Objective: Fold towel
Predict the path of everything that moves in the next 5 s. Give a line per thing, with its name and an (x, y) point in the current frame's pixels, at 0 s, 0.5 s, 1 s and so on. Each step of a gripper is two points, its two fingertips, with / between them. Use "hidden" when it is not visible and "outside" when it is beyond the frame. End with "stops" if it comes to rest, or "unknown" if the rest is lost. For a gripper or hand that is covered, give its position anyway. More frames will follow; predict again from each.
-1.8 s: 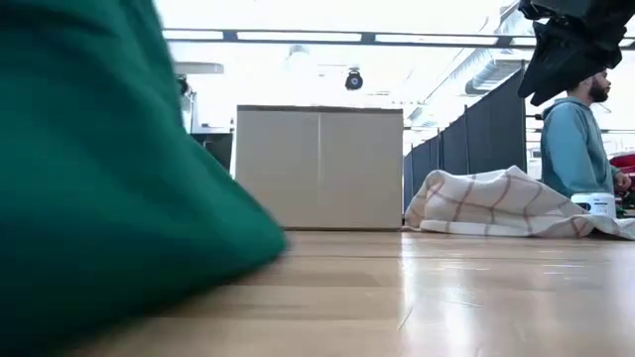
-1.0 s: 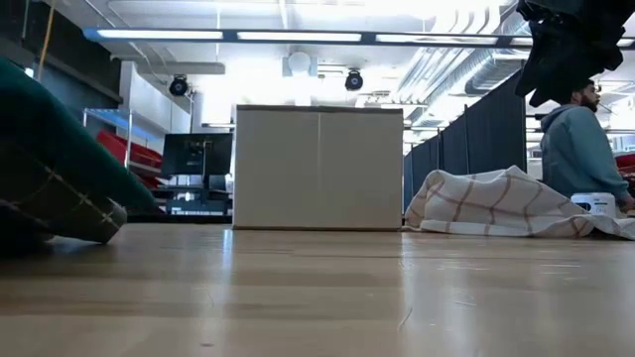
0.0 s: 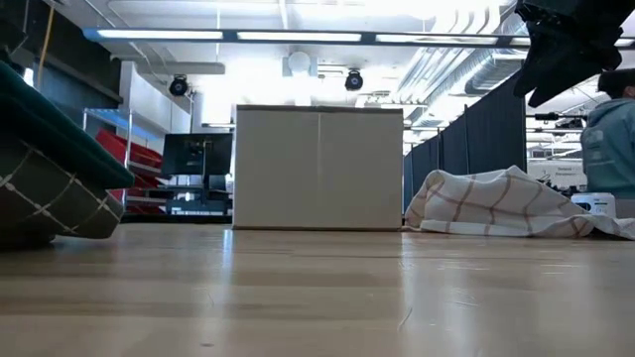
green towel: (48, 134) (50, 135) (50, 135) (52, 139) (52, 139) (60, 210) (60, 204) (61, 197) stops
grey towel with white checks: (50, 196) (50, 198) (50, 198) (51, 199) (51, 199) (58, 232) stops
left gripper: outside outside outside outside outside outside outside outside (174, 45)/(178, 41) (207, 73)/(213, 65) (220, 87)/(227, 78)
right gripper: (515, 96)/(530, 106) (513, 95)/(528, 106) (479, 76)/(489, 91) (477, 80)/(488, 95) (477, 80)/(488, 95) (478, 81)/(488, 95) (478, 80)/(488, 94) (478, 78)/(488, 93) (507, 79)/(518, 90) (583, 140)/(591, 139) (582, 197)/(593, 197)

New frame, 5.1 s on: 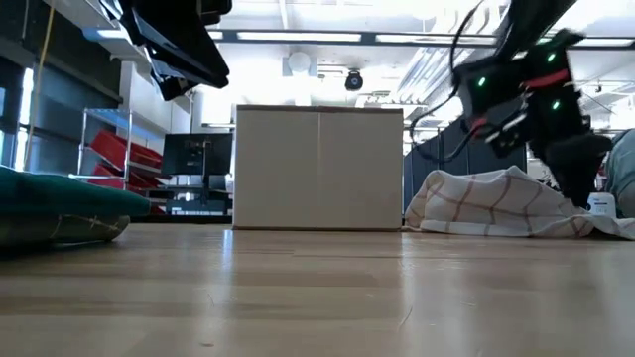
white towel with red checks: (511, 205) (511, 206) (525, 172) (538, 138) (414, 128) (405, 158) (465, 178) (478, 180) (489, 181) stops
left gripper: (221, 88)/(228, 79) (224, 89)/(232, 80) (244, 92)/(250, 83) (263, 94)/(269, 85) (271, 95)/(276, 86) (273, 94)/(278, 85) (298, 121)/(302, 109) (337, 167)/(342, 151) (365, 207)/(372, 189) (345, 226)/(367, 214) (354, 222)/(369, 213)
right gripper: (577, 207)/(589, 208) (589, 237)/(598, 238) outside outside outside outside outside outside outside outside outside

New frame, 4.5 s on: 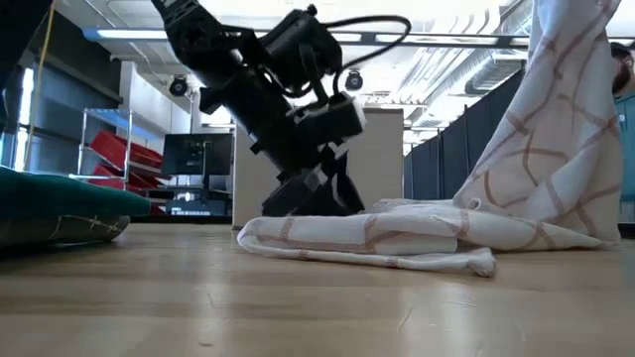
white towel with red checks: (489, 181) (488, 180) (487, 179) (456, 165) (387, 137) (373, 122) (427, 117) (419, 151) (404, 189) (414, 209) (415, 216)
left gripper: (345, 226)/(367, 214) (354, 222)/(369, 213) (362, 217)/(371, 211) (367, 214)/(372, 210) outside outside outside outside (181, 106)/(188, 104) (217, 164)/(224, 161) (230, 166)/(237, 163)
right gripper: outside outside outside outside outside outside outside outside outside (566, 152)/(583, 148) (582, 130)/(601, 122)

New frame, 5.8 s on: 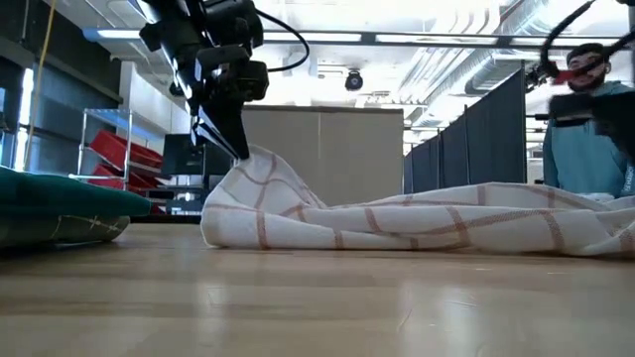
white towel with red checks: (412, 216) (412, 217) (437, 188) (442, 119) (422, 117) (412, 121) (347, 167) (317, 178) (397, 203) (392, 198) (387, 210)
left gripper: (242, 161)/(249, 157) (242, 160)/(249, 156) (252, 106)/(258, 102) outside outside outside outside outside outside (263, 21)/(268, 16) (227, 87)/(233, 82)
right gripper: (633, 174)/(633, 169) (629, 208)/(633, 206) (621, 65)/(630, 62) outside outside outside outside outside outside outside outside

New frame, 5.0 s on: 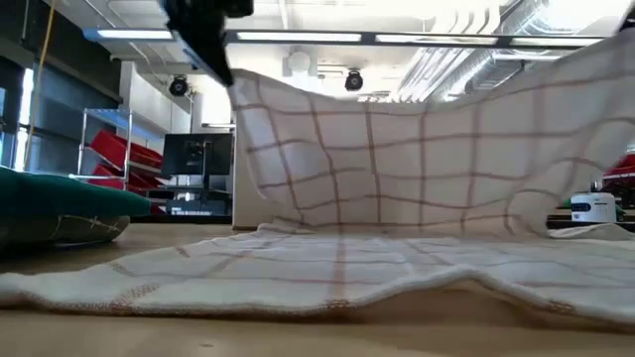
white towel with red checks: (387, 210) (380, 205) (373, 199) (359, 224) (345, 260) (342, 268) (338, 269) (331, 270) stops
left gripper: (227, 87)/(233, 82) (199, 83)/(207, 79) (171, 79)/(181, 75) (94, 118)/(113, 122) (31, 104)/(82, 141) (164, 169)/(183, 177) (237, 221)/(249, 217) (196, 233)/(212, 231) (169, 235)/(187, 233) (159, 236)/(176, 234) (177, 230)/(191, 228)

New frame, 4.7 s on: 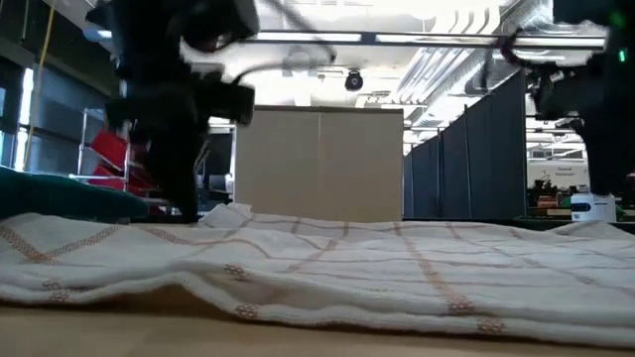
white towel with red checks: (327, 273) (330, 272) (329, 269) (328, 267) (327, 266) (327, 266) (326, 262) (325, 261) (331, 256) (339, 251) (346, 245)
left gripper: (187, 223)/(196, 221) (171, 235)/(187, 233) (191, 210)/(205, 207) (212, 185)/(223, 182) (216, 198)/(228, 196) (213, 231)/(227, 230) (224, 219)/(234, 217) (218, 222)/(225, 221) (213, 223)/(220, 222) (211, 222)/(217, 221) (208, 220)/(215, 220)
right gripper: (595, 196)/(607, 195) (631, 250)/(633, 248) (609, 200)/(615, 197) (587, 150)/(596, 146) (566, 170)/(581, 169) (552, 226)/(570, 230) (551, 227)/(567, 233) (551, 227)/(567, 233) (551, 220)/(565, 225) (550, 212)/(561, 215) (550, 204)/(557, 204)

